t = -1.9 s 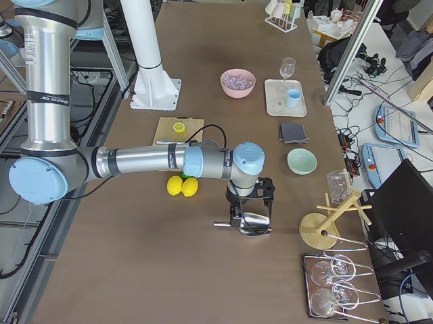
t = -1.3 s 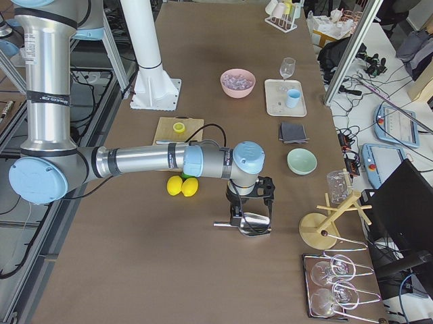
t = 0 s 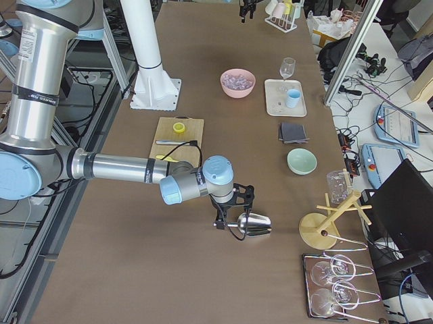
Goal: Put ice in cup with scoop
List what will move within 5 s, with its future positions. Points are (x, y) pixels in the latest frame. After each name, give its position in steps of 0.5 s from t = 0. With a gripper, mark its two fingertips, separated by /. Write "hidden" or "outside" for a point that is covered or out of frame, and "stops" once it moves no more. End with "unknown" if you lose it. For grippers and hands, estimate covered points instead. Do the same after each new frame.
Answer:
metal scoop: (250, 224) (250, 224) (250, 224) (250, 224) (250, 224) (251, 224) (252, 225) (251, 204) (252, 182) (254, 160) (253, 138)
robot's left gripper: (250, 19)/(243, 22) (248, 33)/(238, 35) (246, 46)/(234, 47) (244, 55)/(231, 56) (240, 66)/(226, 67) (241, 68)/(227, 69) (243, 69)/(229, 70) (245, 71)/(231, 72) (243, 72)/(229, 73) stops
robot's right gripper: (227, 202)/(223, 224) (227, 207)/(224, 228) (224, 212)/(222, 231) (221, 214)/(220, 232) (220, 218)/(219, 229) (220, 221)/(219, 227) (221, 220)/(221, 225) (219, 207)/(220, 212) (222, 191)/(223, 195) (227, 171)/(230, 175) (237, 143)/(242, 145)

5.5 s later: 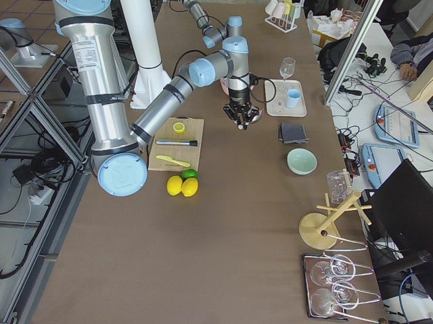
metal scoop: (251, 117) (249, 105) (247, 93) (245, 84) (244, 80) (243, 76) (242, 77) (240, 79) stops
robot's right gripper: (240, 128)/(245, 129) (237, 111)/(242, 111) (238, 101)/(243, 101) (241, 89)/(245, 89) (239, 84)/(243, 84) (239, 79)/(244, 79) (240, 77)/(244, 77) (238, 79)/(243, 79) stops

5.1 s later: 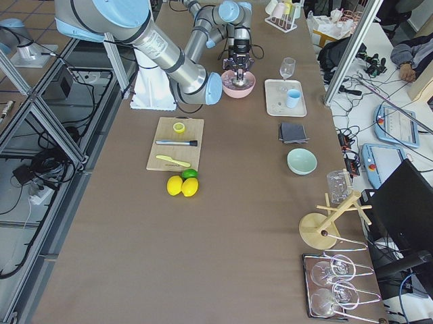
robot's right gripper: (237, 81)/(241, 81) (238, 82)/(242, 82) (238, 87)/(241, 87) (236, 89)/(239, 88) (236, 90)/(239, 90) (236, 93)/(239, 93) (234, 94)/(238, 93) (233, 93)/(237, 93) (230, 93)/(234, 93) (229, 95)/(233, 95) (227, 95)/(230, 95)

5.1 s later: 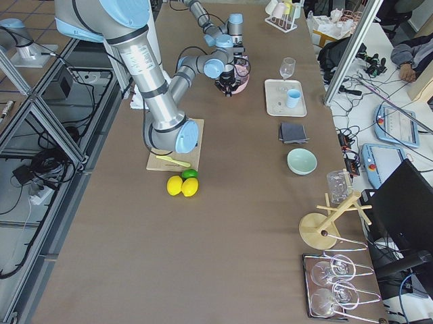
metal scoop: (233, 79) (234, 79) (235, 78) (239, 79) (249, 82) (258, 84) (266, 88) (273, 92) (279, 96) (281, 95) (283, 94)
robot's right gripper: (226, 95)/(230, 95) (225, 95)/(228, 95) (227, 94)/(231, 94) (230, 93)/(234, 94) (237, 94)/(241, 94) (248, 100)/(251, 101) (255, 105)/(258, 107) (262, 105)/(265, 107) (263, 103)/(266, 105) (267, 99)/(270, 101) (270, 97)/(273, 99)

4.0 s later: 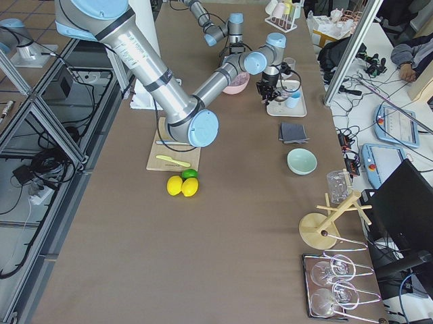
metal scoop: (279, 96) (281, 95) (283, 94) (284, 93) (281, 97) (279, 102) (272, 116) (260, 147) (255, 167) (253, 185) (251, 201)
robot's left gripper: (243, 72)/(229, 73) (243, 72)/(229, 73) (243, 73)/(229, 73) (243, 73)/(229, 73) (243, 73)/(229, 73) (243, 72)/(229, 73) (243, 71)/(229, 71) (241, 63)/(228, 63) (243, 51)/(230, 51) (248, 34)/(237, 35) (247, 18)/(240, 21)
robot's right gripper: (263, 103)/(266, 105) (267, 99)/(270, 101) (270, 97)/(273, 99) (269, 96)/(272, 98) (269, 95)/(272, 96) (266, 96)/(269, 98) (253, 116)/(256, 119) (233, 144)/(234, 148) (224, 173)/(224, 177) (224, 190)/(224, 194) (221, 195)/(221, 199)

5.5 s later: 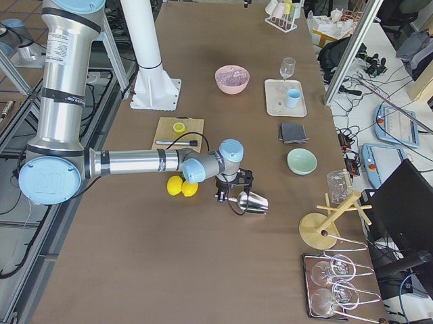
robot's left gripper: (248, 4)/(245, 8) outside/(245, 0) outside stops
robot's right gripper: (220, 196)/(219, 200) (219, 197)/(219, 201) (220, 198)/(219, 202) (220, 194)/(220, 201) (221, 178)/(220, 196) (222, 180)/(223, 201) (221, 196)/(222, 220) (218, 206)/(219, 231) stops

